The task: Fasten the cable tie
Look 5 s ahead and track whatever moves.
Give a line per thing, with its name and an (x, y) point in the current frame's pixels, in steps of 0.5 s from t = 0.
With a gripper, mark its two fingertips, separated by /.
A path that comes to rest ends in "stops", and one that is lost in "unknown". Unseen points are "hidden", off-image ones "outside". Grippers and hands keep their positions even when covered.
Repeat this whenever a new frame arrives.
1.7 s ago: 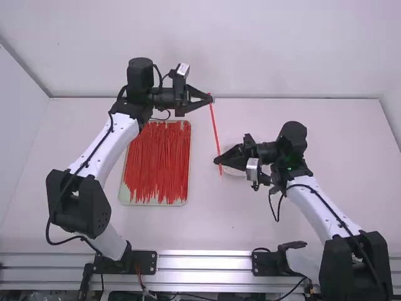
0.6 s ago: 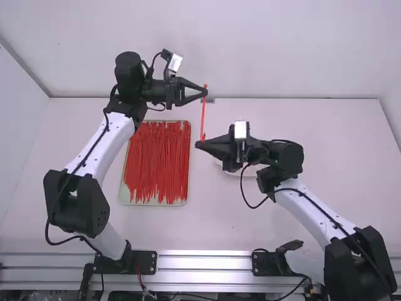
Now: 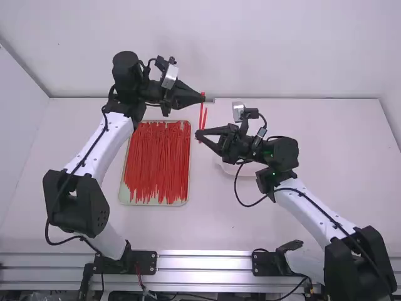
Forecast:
left gripper: (205, 97)/(204, 100) (205, 100)/(204, 102) (204, 102)/(204, 105) (206, 104)/(205, 107) stops

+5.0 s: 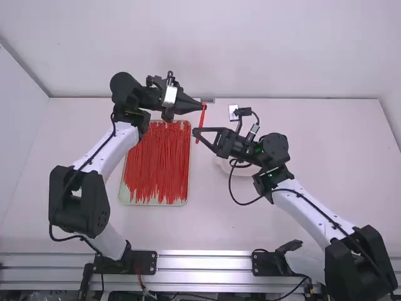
right gripper: (192, 130)/(193, 134) (192, 130)/(193, 134) (192, 130)/(193, 133) (192, 130)/(193, 133) (192, 130)/(192, 133) (192, 130)/(192, 133) (192, 129)/(193, 132) (194, 127)/(194, 130) (196, 126)/(196, 129) (198, 125)/(198, 128) (199, 124)/(200, 127)

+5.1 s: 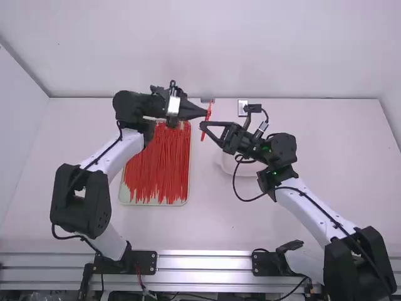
red cable tie: (207, 121) (206, 125) (202, 127) (205, 134) (208, 138) (209, 137) (216, 135) (219, 134) (221, 133) (217, 128) (214, 114)
left gripper: (210, 112)/(209, 114) (208, 118)/(208, 120) (205, 119)/(204, 122) (209, 125)/(208, 127) (213, 129)/(212, 132) (215, 129)/(214, 132) (216, 135)/(216, 137) (215, 140)/(214, 143) (214, 145)/(213, 148) (210, 143)/(209, 145) (207, 130)/(206, 132)
right gripper: (200, 124)/(200, 127) (200, 125)/(200, 128) (205, 121)/(205, 125) (209, 116)/(209, 121) (213, 113)/(213, 118) (217, 113)/(217, 117) (235, 110)/(235, 114) (244, 100)/(243, 105) (253, 90)/(251, 97) (248, 93)/(246, 103) (232, 107)/(229, 117)

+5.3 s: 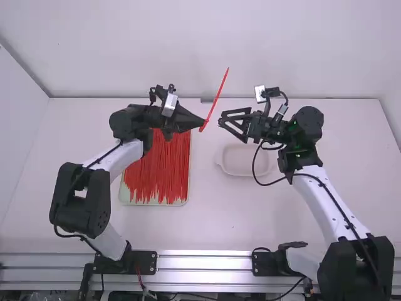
red cable tie: (214, 103) (217, 102) (222, 97) (233, 99) (244, 102) (251, 108) (252, 118) (253, 129) (252, 140) (243, 155) (243, 158)
left gripper: (207, 120)/(206, 123) (211, 119)/(211, 122) (212, 120)/(211, 124) (207, 117)/(209, 121) (203, 114)/(206, 119) (200, 117)/(203, 123) (199, 132)/(201, 137) (199, 147)/(199, 150) stops
right gripper: (222, 114)/(219, 123) (211, 112)/(211, 117) (209, 110)/(209, 113) (220, 113)/(220, 116) (231, 116)/(231, 118) (240, 121)/(240, 123) (243, 129)/(244, 131) (247, 137)/(249, 139) (248, 148)/(250, 148) (243, 151)/(250, 149) (236, 150)/(249, 147)

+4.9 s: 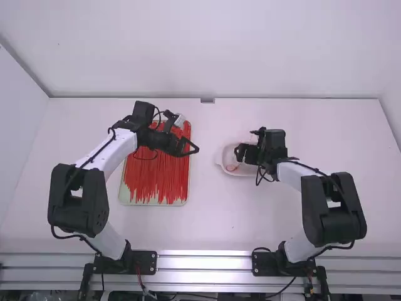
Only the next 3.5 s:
left gripper: (198, 148)/(198, 151) (197, 148)/(197, 151) (196, 145)/(196, 149) (184, 136)/(188, 143) (169, 128)/(177, 135) (145, 125)/(153, 128) (129, 136)/(135, 134) (125, 154)/(130, 152)
right gripper: (236, 150)/(249, 147) (238, 147)/(251, 144) (242, 139)/(257, 138) (243, 141)/(259, 139) (248, 142)/(266, 141) (271, 148)/(288, 150) (281, 169)/(292, 169) (284, 173)/(289, 173)

